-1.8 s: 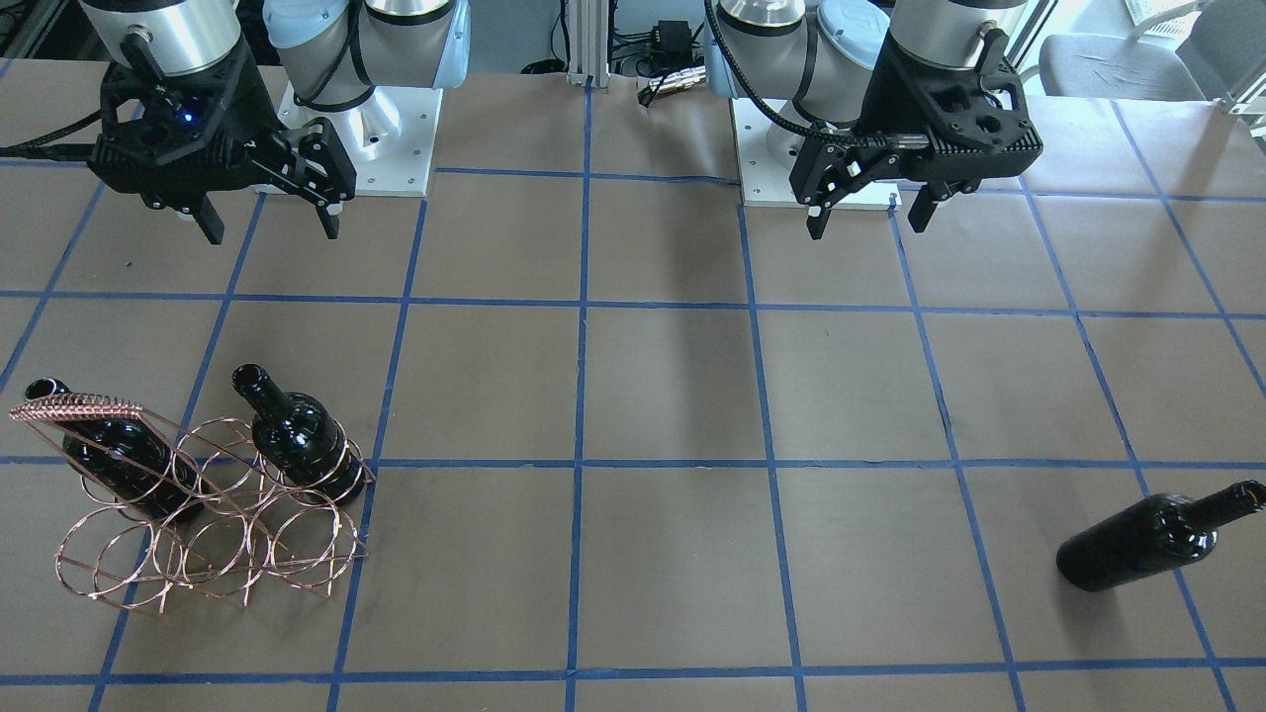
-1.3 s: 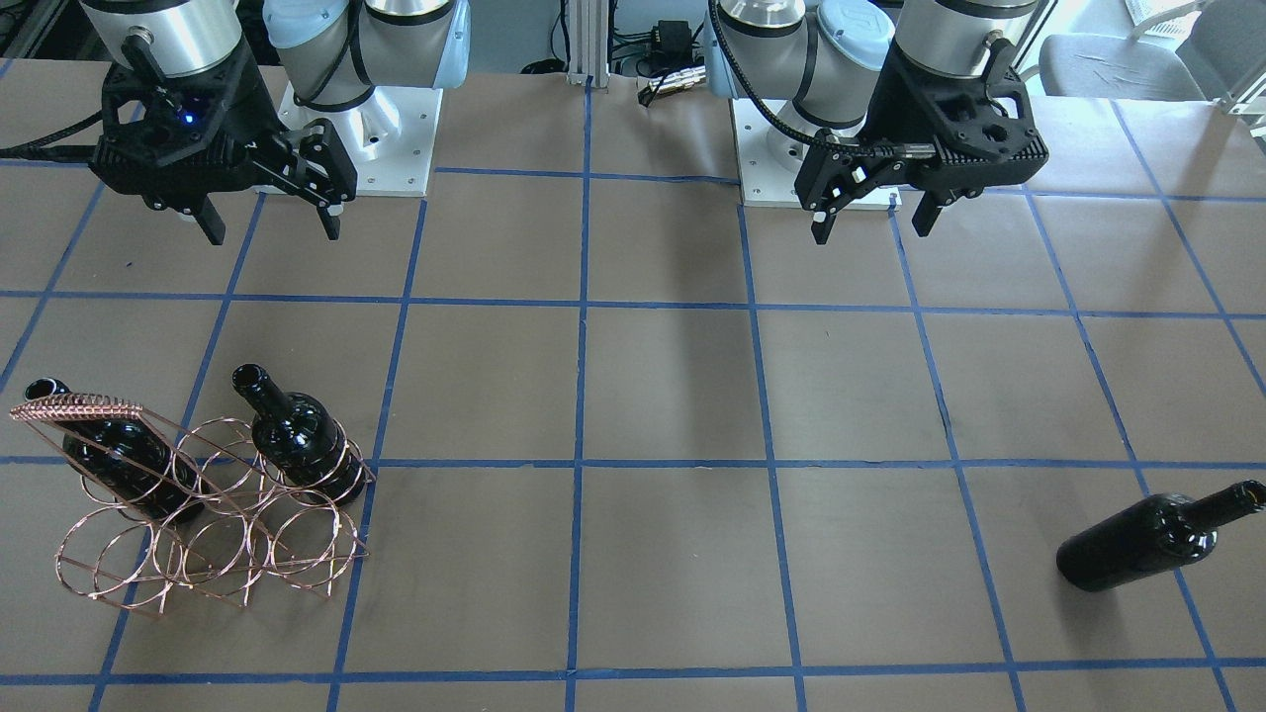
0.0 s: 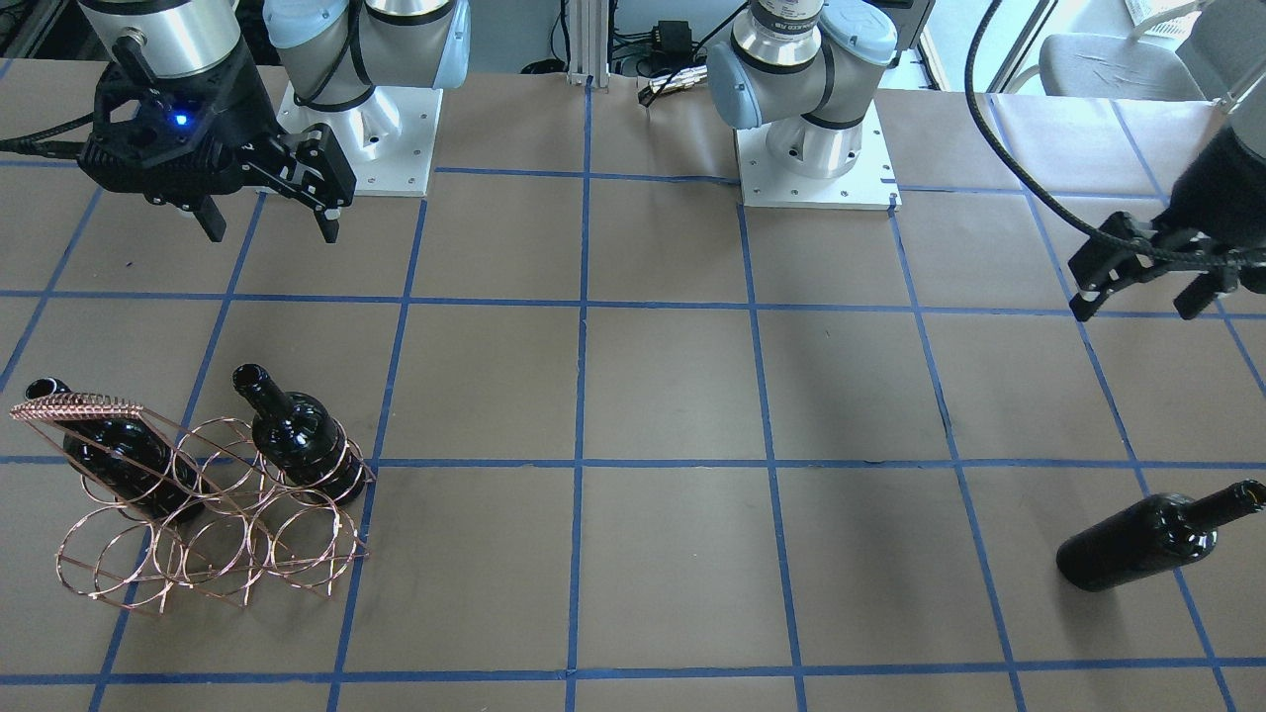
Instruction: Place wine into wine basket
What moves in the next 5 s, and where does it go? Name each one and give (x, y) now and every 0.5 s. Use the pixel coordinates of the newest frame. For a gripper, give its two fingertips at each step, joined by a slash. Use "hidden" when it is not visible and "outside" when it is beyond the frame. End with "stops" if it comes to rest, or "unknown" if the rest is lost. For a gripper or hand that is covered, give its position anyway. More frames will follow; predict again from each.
dark wine bottle: (1147, 540) (1147, 540) (1147, 540) (1147, 540) (1147, 540) (1147, 540) (1147, 540) (1105, 526) (1057, 510) (972, 477) (829, 414)
robot's left gripper: (1171, 311)/(1075, 313) (1258, 408)/(1163, 405) outside/(1188, 455) outside/(1186, 493) (1255, 515)/(1185, 512) (1247, 517)/(1185, 515) (1224, 517)/(1190, 515) (1224, 514)/(1194, 512) (1182, 492)/(1149, 491) (1019, 440)/(988, 440) (860, 373)/(830, 374)

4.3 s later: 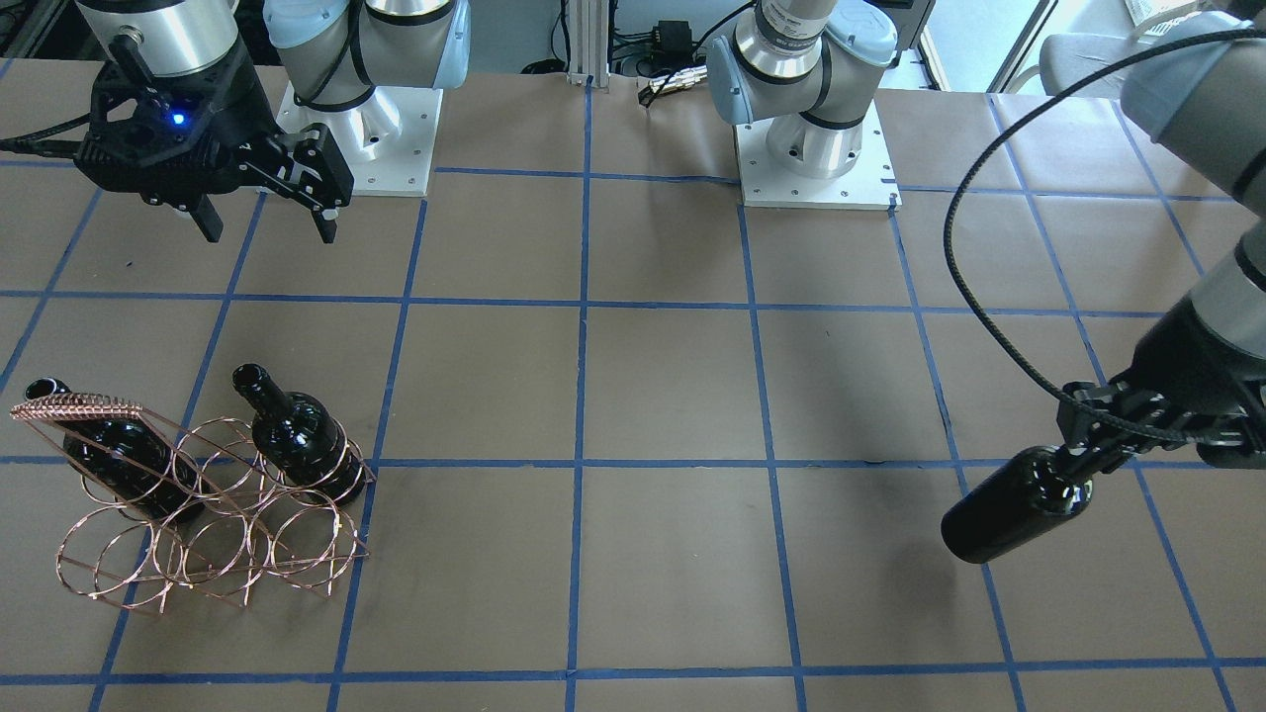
dark wine bottle: (1027, 500) (883, 438) (776, 390) (740, 374) (705, 357) (695, 352) stops
robot's left gripper: (1090, 463)/(1058, 463) (903, 396)/(872, 397) (804, 338)/(775, 339) (748, 318)/(720, 320) (729, 315)/(701, 316) (724, 313)/(695, 314) (770, 290)/(688, 293) (908, 280)/(815, 290) (1046, 271)/(950, 283) (1104, 262)/(1008, 271) (1098, 261)/(1003, 270)
robot's right gripper: (328, 238)/(222, 236) (329, 237)/(223, 236) (328, 238)/(222, 236) (327, 237)/(221, 236) (327, 237)/(221, 236) (327, 237)/(221, 235) (328, 236)/(222, 234) (369, 223)/(264, 216) (597, 197)/(500, 191) (751, 207)/(664, 198) (763, 245)/(682, 237)

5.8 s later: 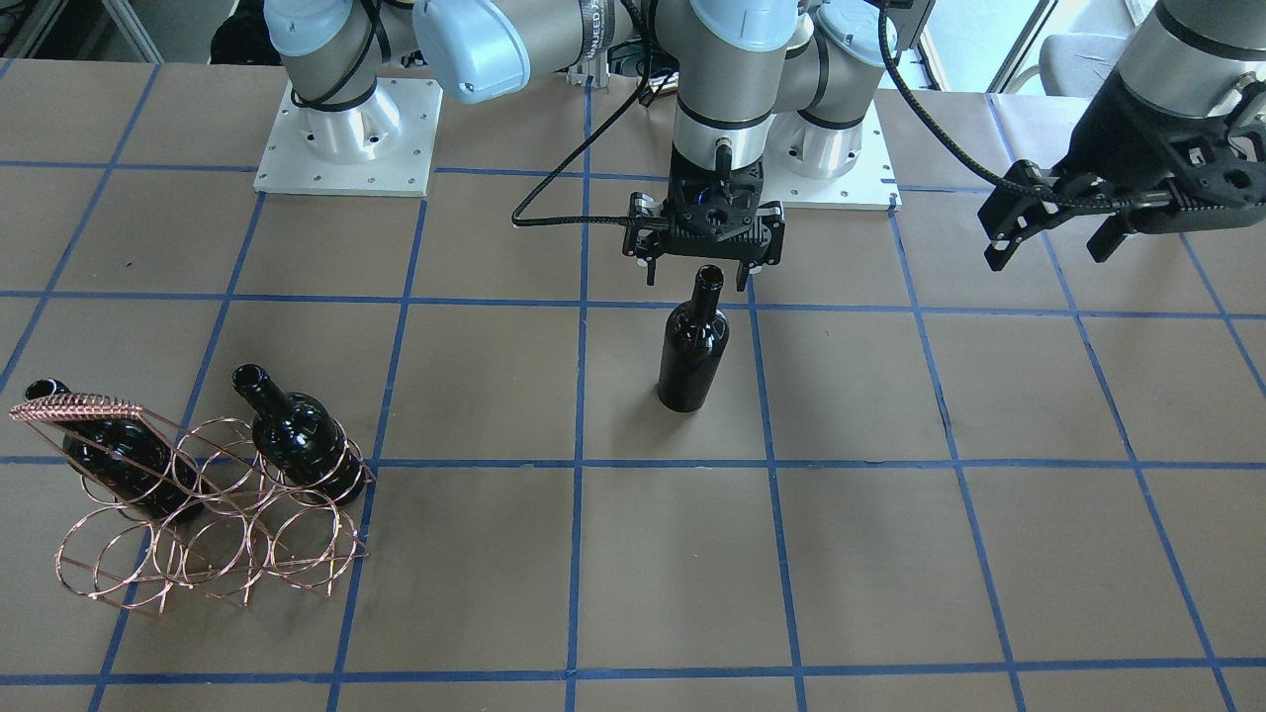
dark wine bottle: (692, 348) (692, 348) (692, 348) (697, 347) (682, 340) (496, 284) (309, 228) (212, 269) (186, 315) (179, 359) (172, 403)
robot's left gripper: (1089, 255)/(995, 263) (1084, 253)/(991, 260) (1083, 252)/(990, 259) (1081, 250)/(988, 257) (1081, 250)/(988, 257) (1062, 251)/(971, 258) (986, 244)/(898, 256) (904, 226)/(815, 238) stops
robot's right gripper: (737, 285)/(655, 279) (738, 289)/(660, 284) (734, 298)/(675, 295) (728, 300)/(696, 299) (718, 295)/(689, 294) (541, 217)/(507, 215) (303, 154)/(262, 154) (182, 181)/(138, 184) (136, 286)/(90, 292) (127, 347)/(81, 355) (126, 357)/(81, 365)

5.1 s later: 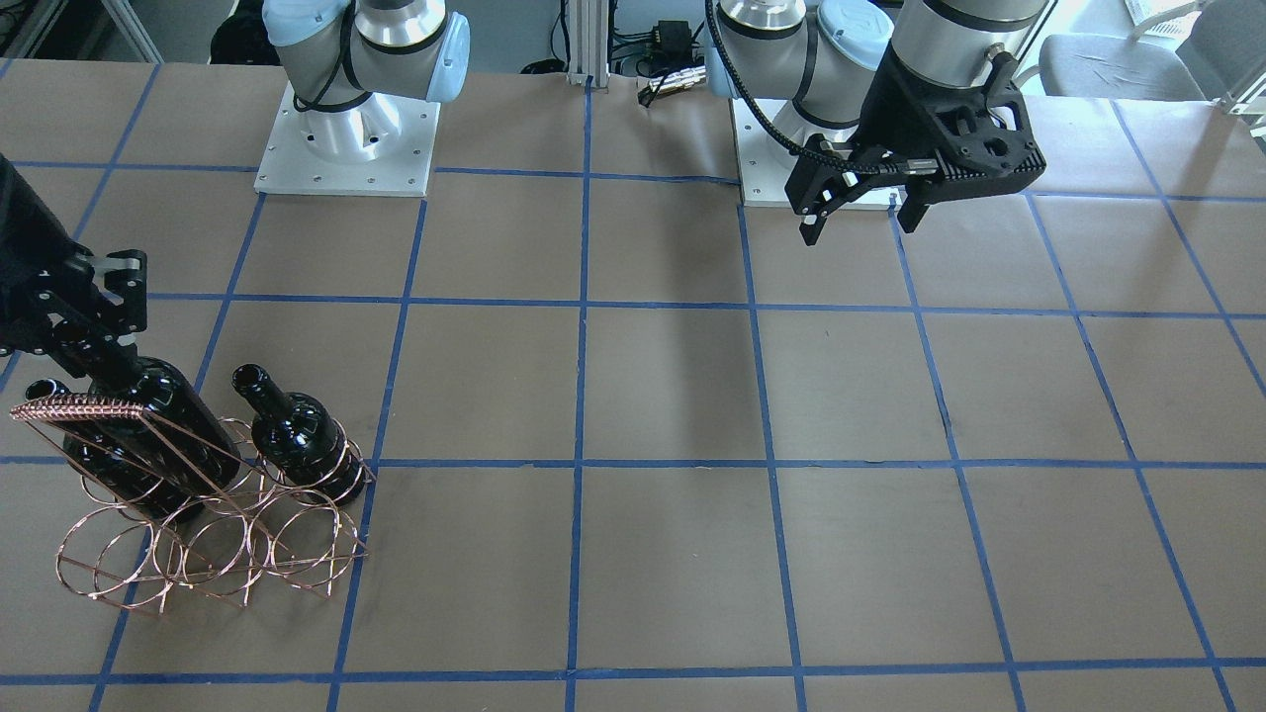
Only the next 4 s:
dark wine bottle: (170, 415) (182, 425) (193, 435) (203, 444) stops
robot's right gripper: (128, 358)/(83, 366) (135, 358)/(90, 367) (148, 366)/(105, 375) (161, 397)/(120, 408) (177, 407)/(139, 417) (183, 406)/(132, 419) (185, 320)/(60, 340) (363, 214)/(247, 219) (396, 216)/(287, 215)

